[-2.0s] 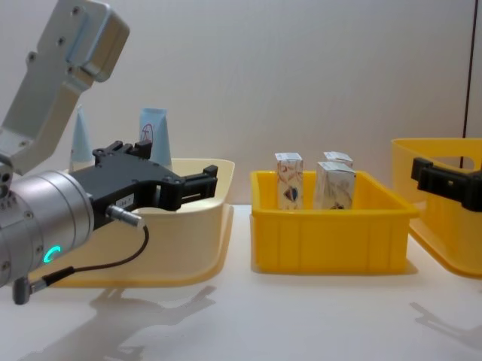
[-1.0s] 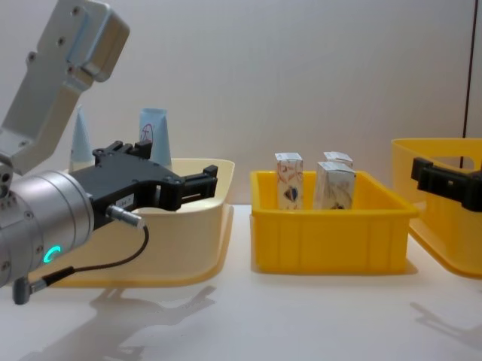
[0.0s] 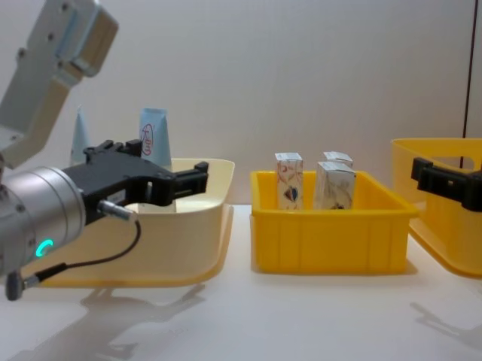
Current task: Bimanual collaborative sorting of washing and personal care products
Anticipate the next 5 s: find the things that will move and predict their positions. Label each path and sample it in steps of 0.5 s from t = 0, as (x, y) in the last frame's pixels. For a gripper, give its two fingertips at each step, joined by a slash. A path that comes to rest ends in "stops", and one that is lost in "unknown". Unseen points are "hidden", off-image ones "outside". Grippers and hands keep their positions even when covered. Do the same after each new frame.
blue and white tube: (157, 176) (157, 176) (157, 176) (157, 176) (158, 176) (162, 175) (169, 173) (173, 161) (175, 121) (196, 69) (241, 46)
left gripper: (136, 147)/(203, 177) (119, 141)/(182, 160) (110, 137)/(171, 147) (135, 144)/(192, 151) (146, 148)/(200, 154) (158, 150)/(197, 155) (172, 149)/(187, 152) (169, 137)/(183, 139) (168, 96)/(181, 97) (183, 40)/(197, 38) (223, 8)/(238, 5)

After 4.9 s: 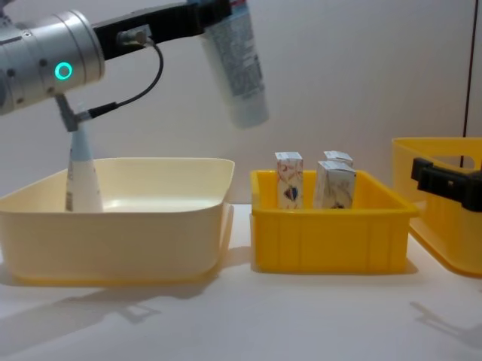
blue and white tube: (229, 47) (287, 40) (329, 37) (339, 36) (345, 36) (347, 36) (346, 36) stops
left gripper: (212, 11)/(227, 7) (265, 0)/(282, 0) (304, 0)/(322, 0) (313, 0)/(332, 0) (319, 0)/(338, 0) (320, 0)/(339, 0) (320, 0)/(339, 0) (320, 0)/(339, 0) (320, 0)/(339, 0) (320, 0)/(339, 0) (316, 0)/(350, 0)
right gripper: (418, 170)/(480, 158) (416, 168)/(480, 157) (403, 150)/(474, 142) (378, 87)/(451, 87) (374, 46)/(453, 47) (363, 51)/(445, 43) (347, 60)/(429, 45) (331, 65)/(413, 45) (314, 70)/(395, 45) (312, 71)/(377, 48) (314, 71)/(364, 53)

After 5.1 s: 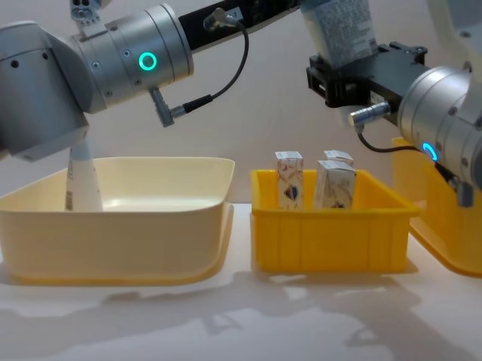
blue and white tube: (343, 38) (384, 37) (454, 30) hidden hidden hidden hidden hidden hidden hidden hidden
left gripper: (315, 0)/(352, 0) (312, 0)/(359, 0) (310, 0)/(361, 0) (310, 0)/(361, 0) (310, 0)/(361, 0) (310, 0)/(361, 0) (310, 0)/(361, 0) (310, 0)/(361, 0) (308, 3)/(359, 0) (290, 26)/(343, 14) (258, 84)/(313, 81)
right gripper: (315, 71)/(361, 54) (356, 69)/(402, 53) (428, 61)/(466, 48) outside outside outside outside outside outside (479, 62)/(480, 63) (463, 88)/(480, 86)

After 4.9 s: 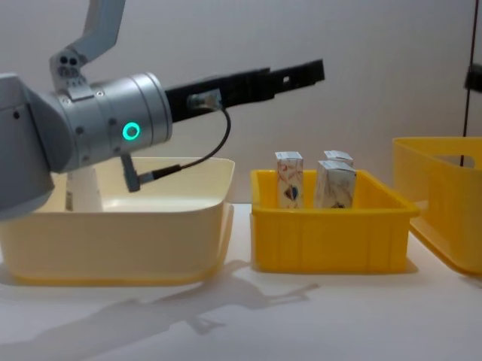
white patterned carton: (334, 204) (334, 204) (334, 204) (334, 204) (334, 204) (334, 204) (334, 204) (334, 204) (334, 204) (324, 204) (319, 199)
left gripper: (265, 77)/(319, 71) (228, 115)/(285, 123) (189, 138)/(250, 159) (152, 147)/(218, 178) (146, 148)/(212, 180) stops
right gripper: (470, 77)/(480, 77) (437, 131)/(480, 123) (417, 169)/(480, 158) (416, 170)/(480, 158) (396, 164)/(465, 153) (365, 160)/(430, 150) (340, 160)/(401, 151) (321, 170)/(380, 162) (305, 186)/(363, 177) (301, 190)/(346, 184) (305, 187)/(337, 182)

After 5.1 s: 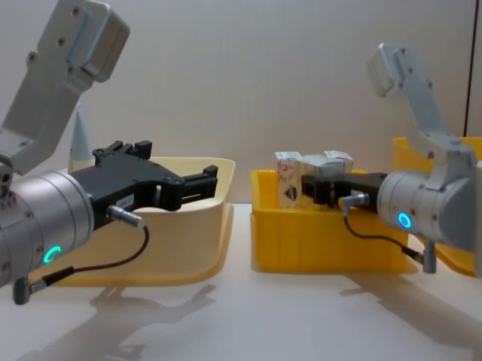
white patterned carton: (319, 198) (334, 146) (401, 77) (465, 77) hidden hidden (480, 174) hidden hidden hidden hidden
right gripper: (306, 185)/(336, 180) (320, 131)/(350, 128) (387, 62)/(417, 62) (456, 60)/(480, 60) outside outside (480, 132)/(480, 129) (468, 136)/(480, 132) (468, 111)/(480, 108) (468, 76)/(480, 75) (468, 60)/(480, 60)

